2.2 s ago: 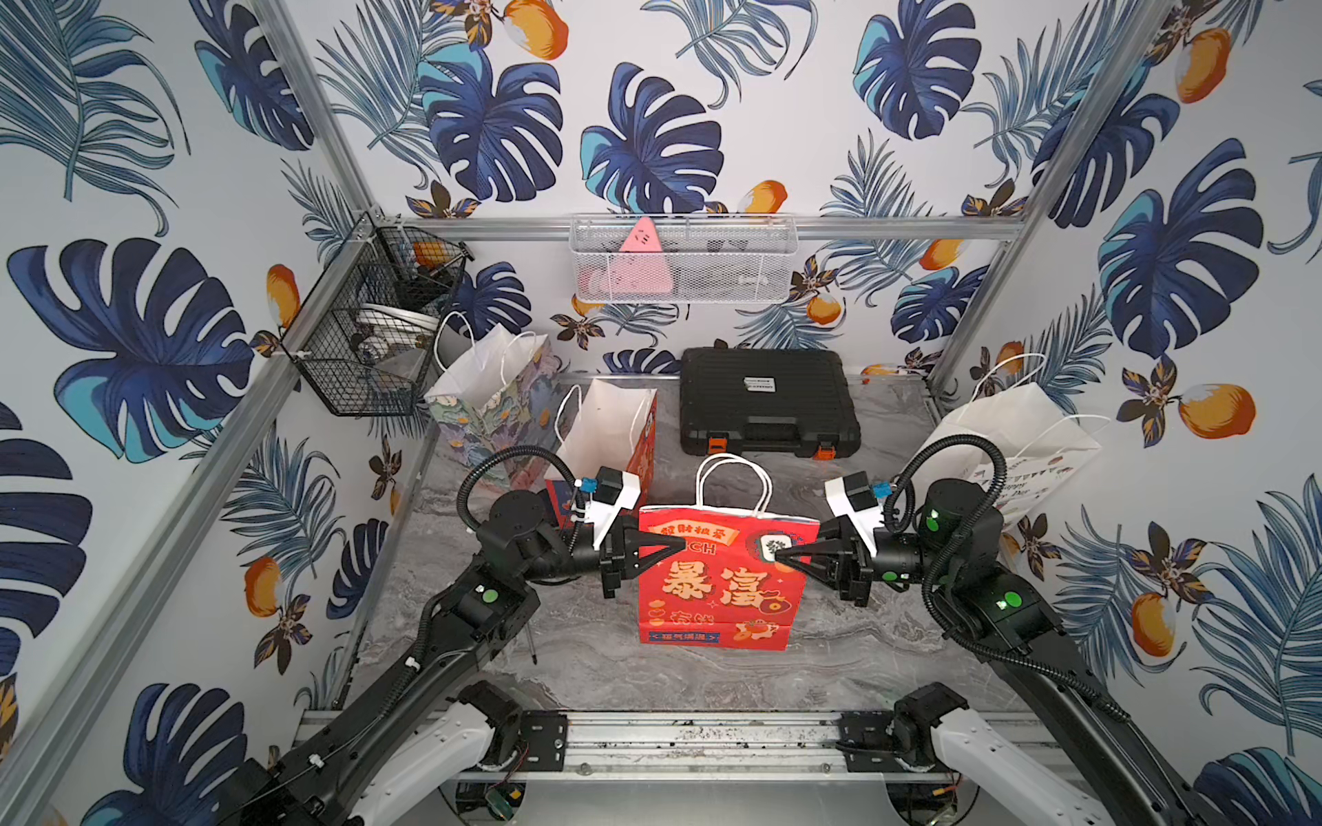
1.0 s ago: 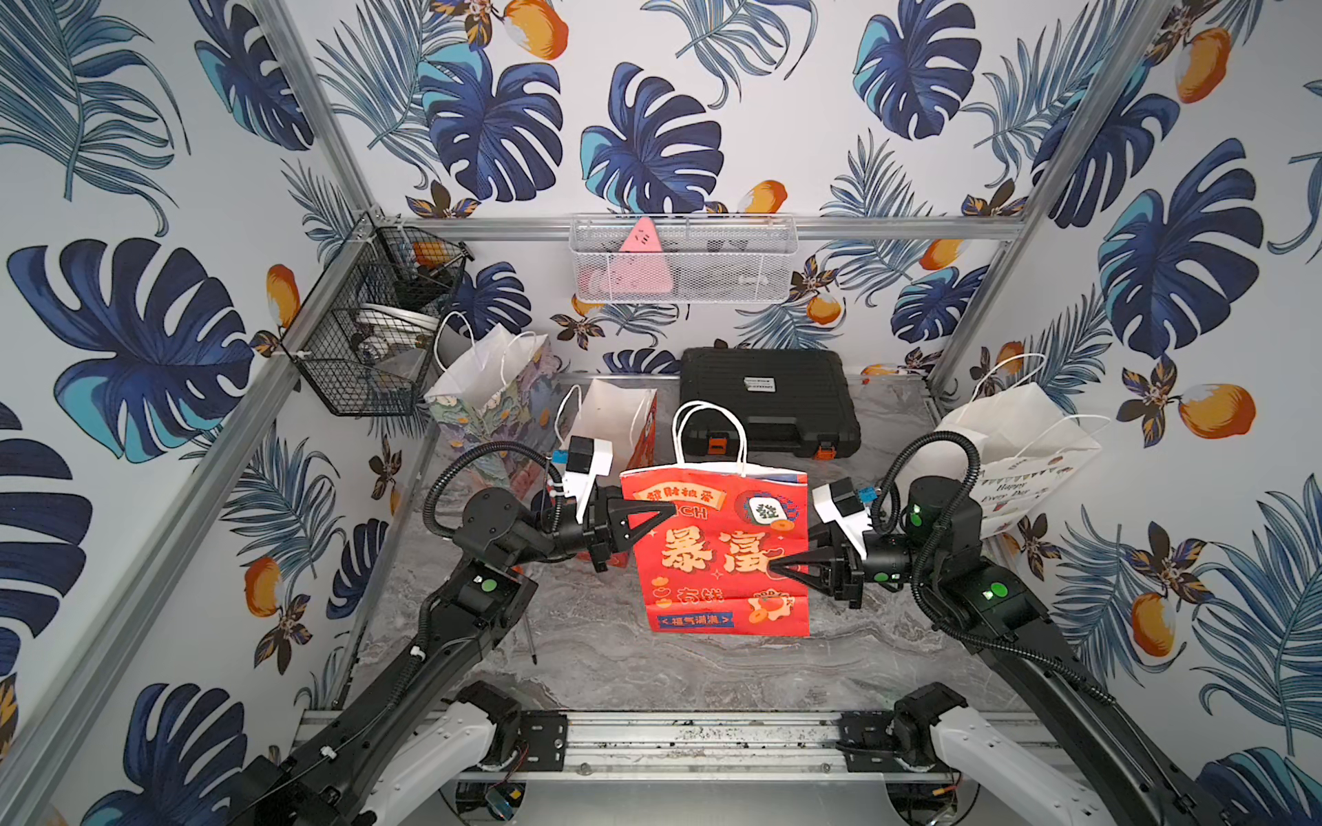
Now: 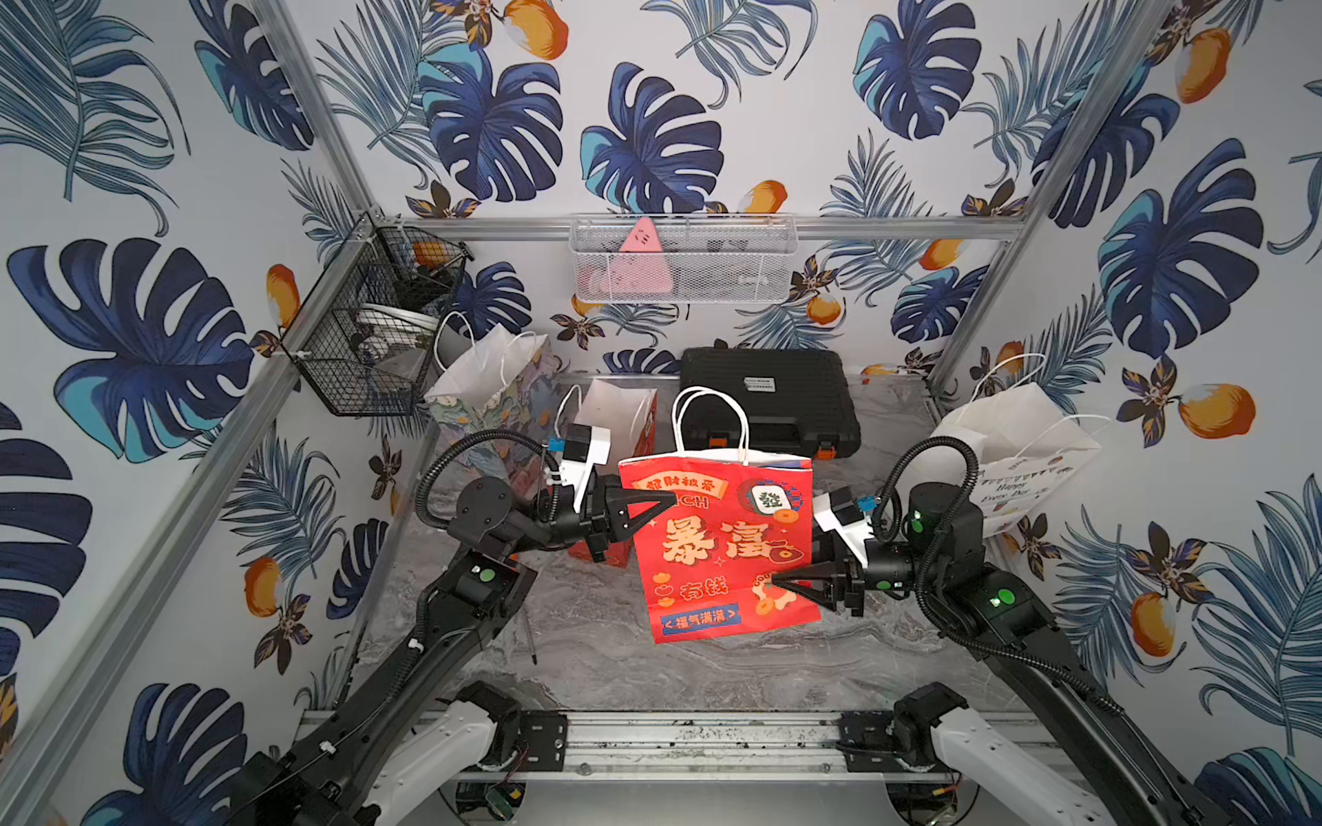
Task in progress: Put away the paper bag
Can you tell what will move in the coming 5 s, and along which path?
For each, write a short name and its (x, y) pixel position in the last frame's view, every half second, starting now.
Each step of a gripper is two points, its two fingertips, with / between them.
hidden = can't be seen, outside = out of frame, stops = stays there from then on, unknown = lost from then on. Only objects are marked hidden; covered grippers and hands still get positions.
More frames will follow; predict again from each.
red paper bag with white bottom: (721, 545) (725, 531) (728, 517) (734, 491) (740, 463) (740, 444) (729, 440) (722, 441) (720, 448) (720, 459) (722, 476)
robot's left gripper: (673, 494)/(673, 496) (673, 499)/(673, 501) (637, 476)/(661, 524) (610, 533)/(638, 582) (623, 540)/(637, 572) (635, 540)/(645, 573) (645, 530)/(652, 550) (646, 532)/(654, 554) (657, 540)/(658, 543) (646, 528)/(656, 555) (638, 501)/(669, 559)
robot's right gripper: (773, 579)/(773, 552) (766, 551)/(766, 550) (774, 536)/(774, 535) (786, 483)/(786, 483) (789, 476)/(789, 476) (787, 461)/(787, 461) (774, 466)/(774, 466) (765, 465)/(765, 465) (758, 474)/(757, 474) (771, 480)/(770, 480) (774, 504)/(774, 503)

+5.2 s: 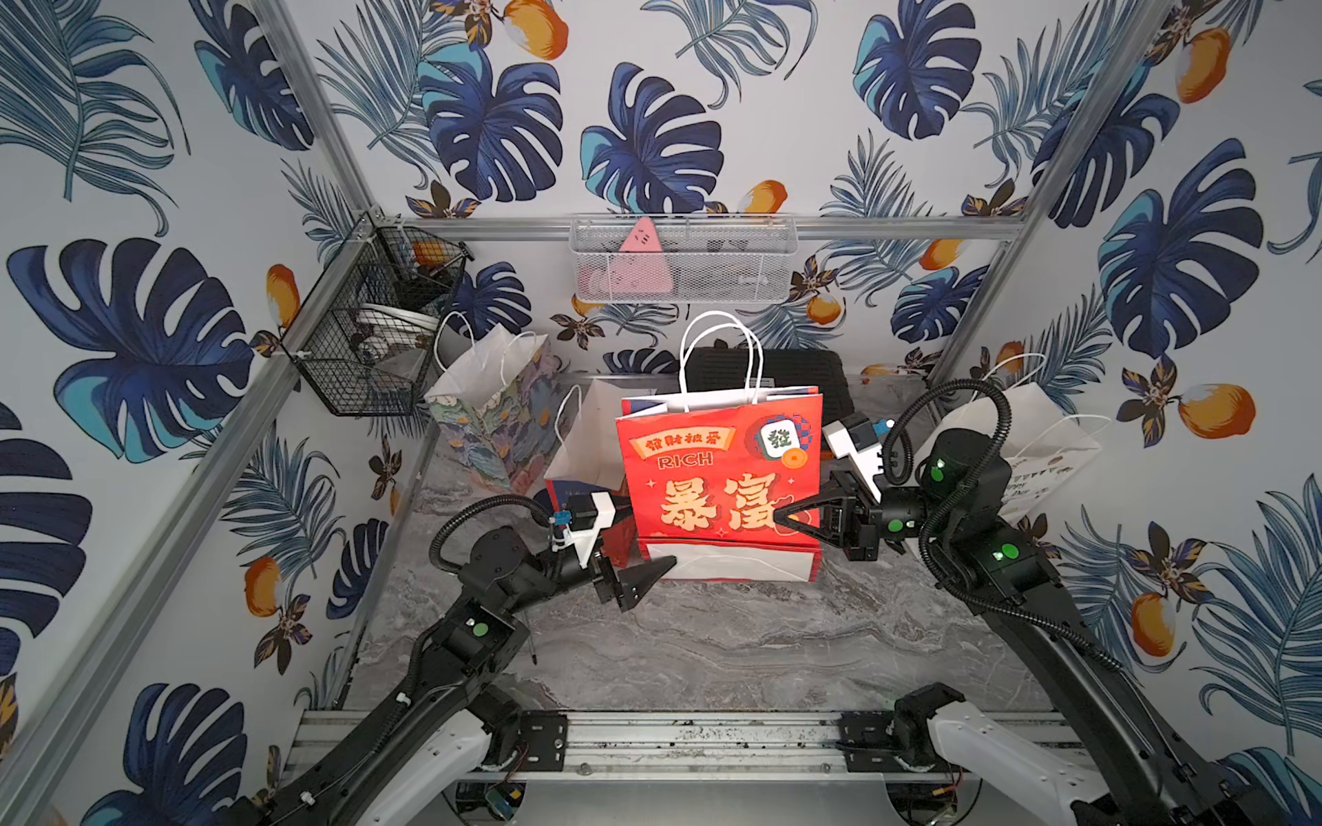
red paper bag with white bottom: (723, 483) (721, 486) (720, 489) (719, 493) (719, 498) (721, 500) (725, 513) (728, 526) (731, 540) stops
robot's left gripper: (648, 502)/(675, 559) (678, 525)/(682, 549) (677, 543)/(678, 545) (674, 546)/(675, 549) (677, 552)/(677, 554) (675, 554)/(676, 556) (677, 558)/(677, 560) (677, 565)/(677, 568) (677, 574)/(677, 576) stops
robot's right gripper: (774, 516)/(774, 515) (775, 533)/(774, 532) (789, 539)/(790, 499) (792, 587)/(808, 543) (780, 577)/(780, 554) (780, 572)/(778, 551) (781, 559)/(780, 544) (782, 547)/(781, 534) (784, 529)/(784, 526) (785, 520)/(785, 516) (793, 528)/(792, 502)

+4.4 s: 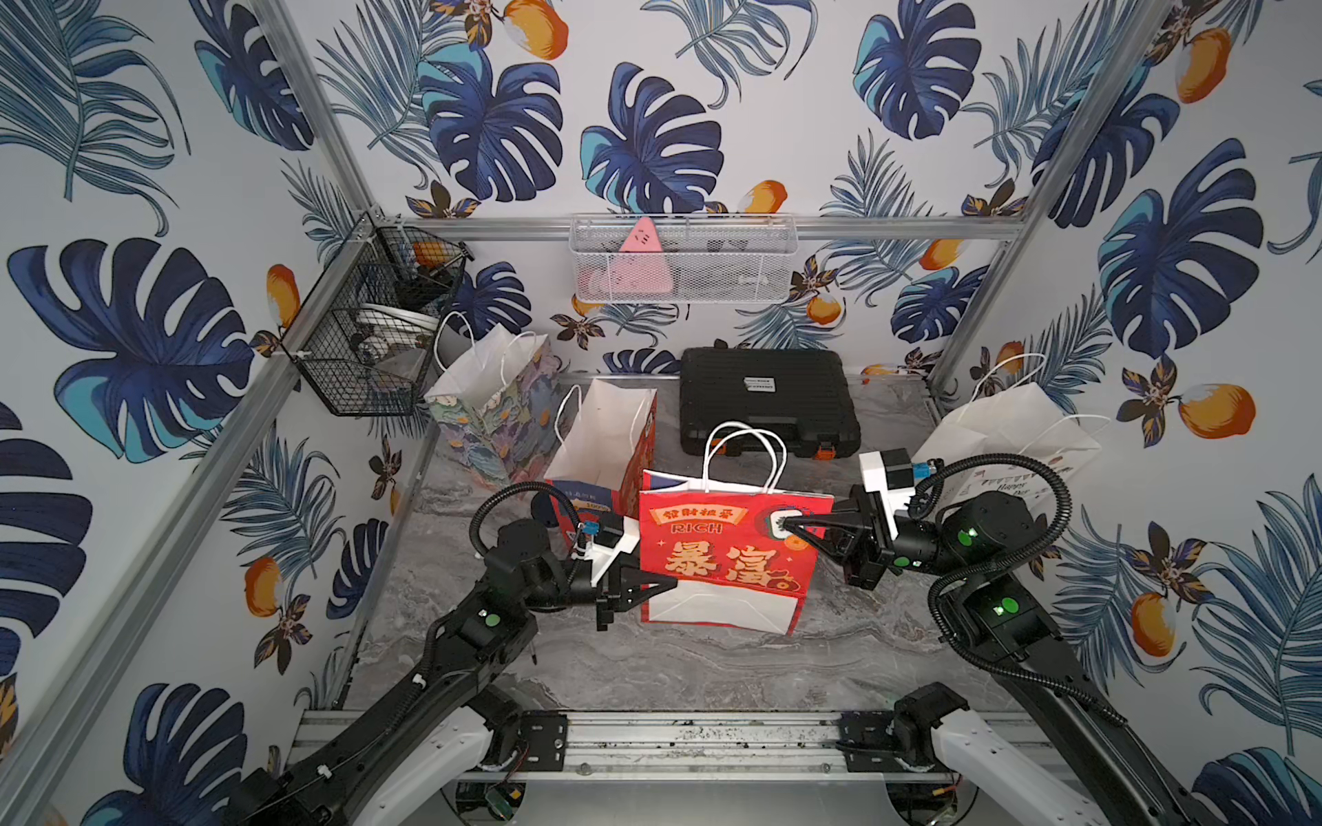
red paper bag with white bottom: (731, 553) (731, 560) (723, 510) (722, 502) (726, 502) (729, 503) (733, 504) (733, 515) (737, 533) (736, 549) (741, 554)
robot's left gripper: (676, 580)/(676, 583) (675, 584)/(675, 587) (674, 558)/(674, 561) (676, 556)/(676, 558) (678, 539)/(680, 563) (681, 561)/(682, 575) (682, 544)/(681, 573) (680, 539)/(679, 557) (678, 540)/(678, 541) (669, 521)/(669, 523) (659, 505)/(660, 509)
robot's right gripper: (786, 520)/(786, 518) (789, 517)/(789, 512) (801, 586)/(817, 527) (783, 577)/(783, 542) (780, 547)/(780, 545) (784, 545)/(783, 544) (785, 551)/(785, 549) (787, 560)/(787, 559) (791, 579)/(791, 578) (791, 587)/(792, 586) (792, 590)/(792, 589)

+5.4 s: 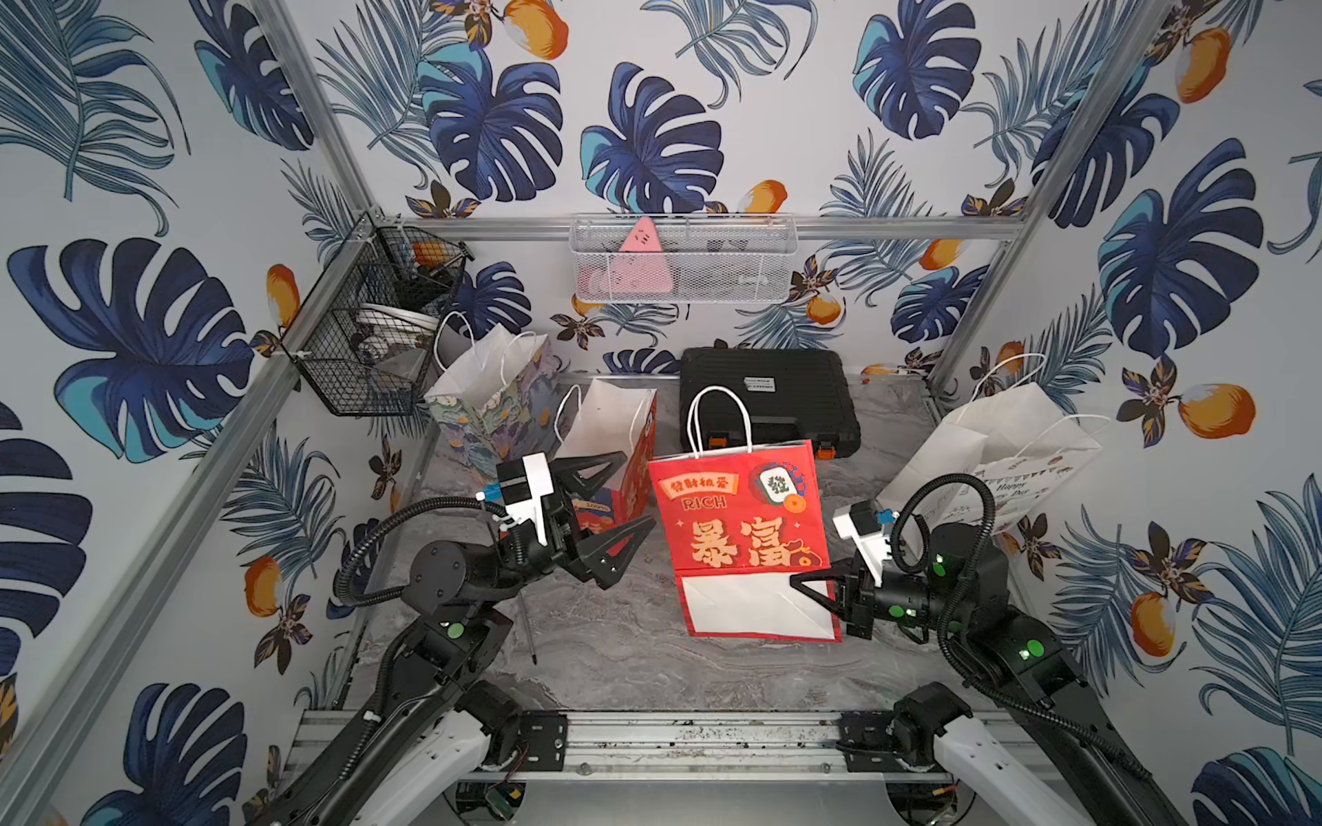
robot's left gripper: (624, 456)/(652, 517) (571, 445)/(624, 466) (568, 458)/(622, 474) (562, 459)/(617, 472) (554, 460)/(611, 471) (506, 458)/(573, 457) (526, 445)/(590, 457) (522, 443)/(577, 448) (537, 458)/(573, 459) (554, 455)/(568, 455) (563, 453)/(565, 454)
robot's right gripper: (791, 579)/(791, 578) (774, 571)/(775, 571) (751, 562)/(752, 562) (770, 586)/(771, 587) (765, 569)/(785, 576) (796, 531)/(837, 542) (807, 533)/(847, 544) stops

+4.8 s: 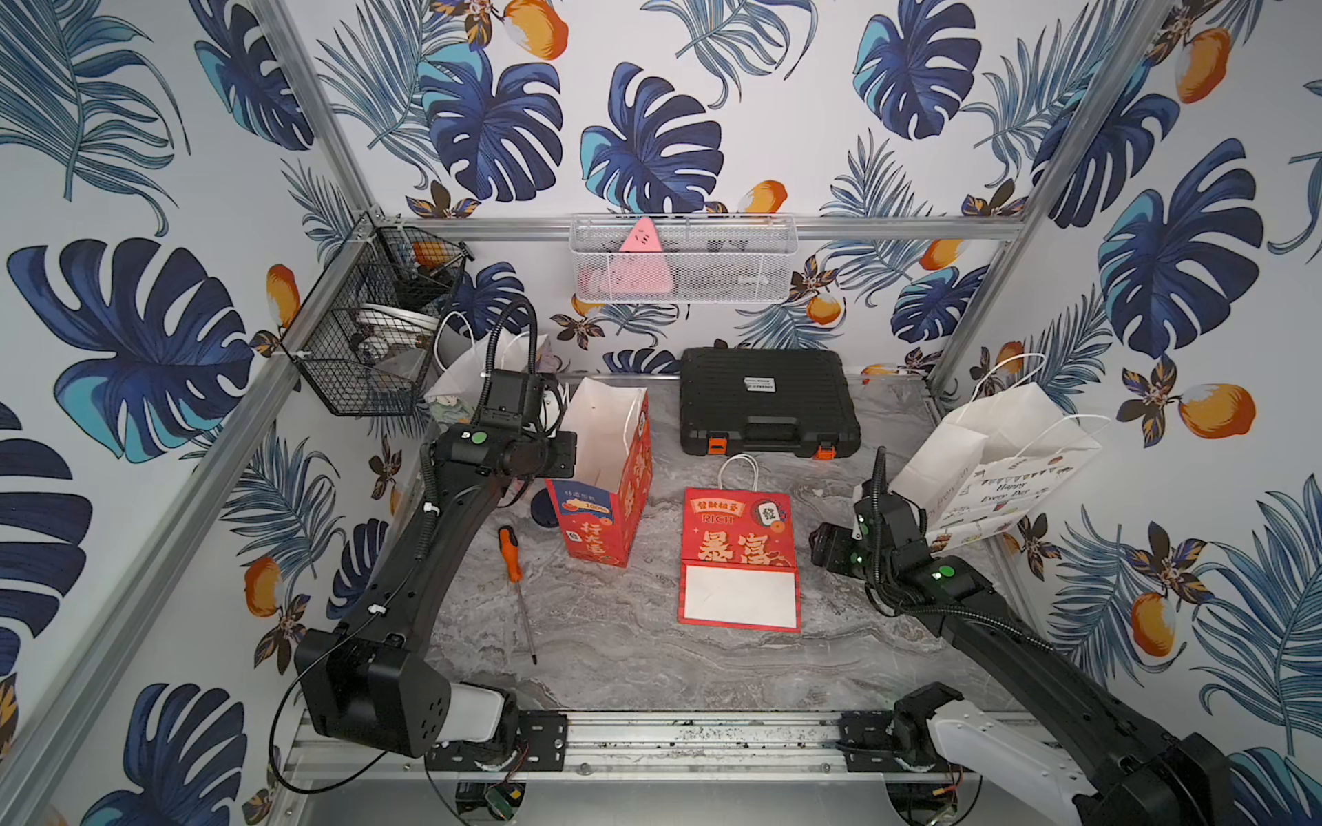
red paper bag with blue side panel: (601, 471) (609, 450) (652, 493) (689, 569) (684, 587) (686, 592) stops
robot's left gripper: (562, 454)/(564, 454) (564, 443)/(566, 443) (614, 467)/(616, 468) (646, 534)/(647, 536) (656, 549)/(656, 551) (656, 554)/(657, 556) (657, 534)/(665, 556) (639, 510)/(661, 554) (645, 519)/(660, 550) stops
robot's right gripper: (812, 537)/(851, 547) (816, 525)/(855, 535) (803, 528)/(839, 507) (795, 604)/(808, 550) (758, 635)/(759, 586) (742, 630)/(748, 581) (735, 614)/(745, 571) (739, 604)/(751, 560) (768, 559)/(789, 515) (726, 549)/(735, 500) (700, 547)/(701, 517)

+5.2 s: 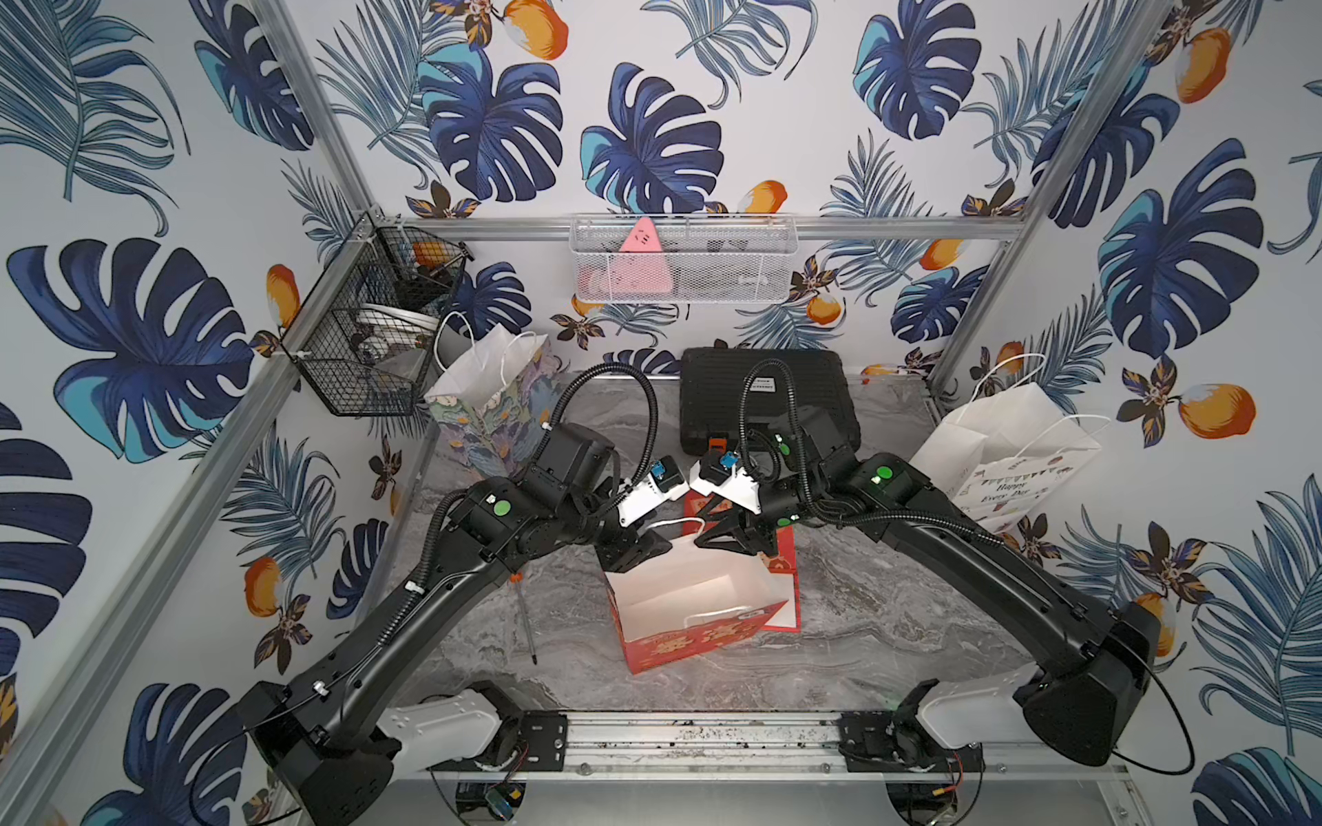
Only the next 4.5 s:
red paper bag with blue side panel: (696, 595) (694, 593) (698, 572) (737, 558) (746, 553) (750, 535) (736, 552) (724, 569) stops
robot's left gripper: (654, 515)/(668, 548) (639, 495)/(667, 545) (560, 464)/(612, 509) (580, 515)/(615, 572) (644, 564)/(657, 628) (661, 553)/(677, 603) (672, 536)/(689, 589) (672, 545)/(685, 579) (672, 551)/(677, 563) (670, 559)/(673, 567)
robot's right gripper: (697, 544)/(697, 520) (692, 530)/(692, 525) (710, 519)/(710, 518) (765, 508)/(765, 507) (778, 507)/(778, 507) (783, 497)/(783, 496) (768, 504)/(768, 504) (748, 522)/(748, 521) (745, 539)/(749, 519) (781, 532)/(814, 503)

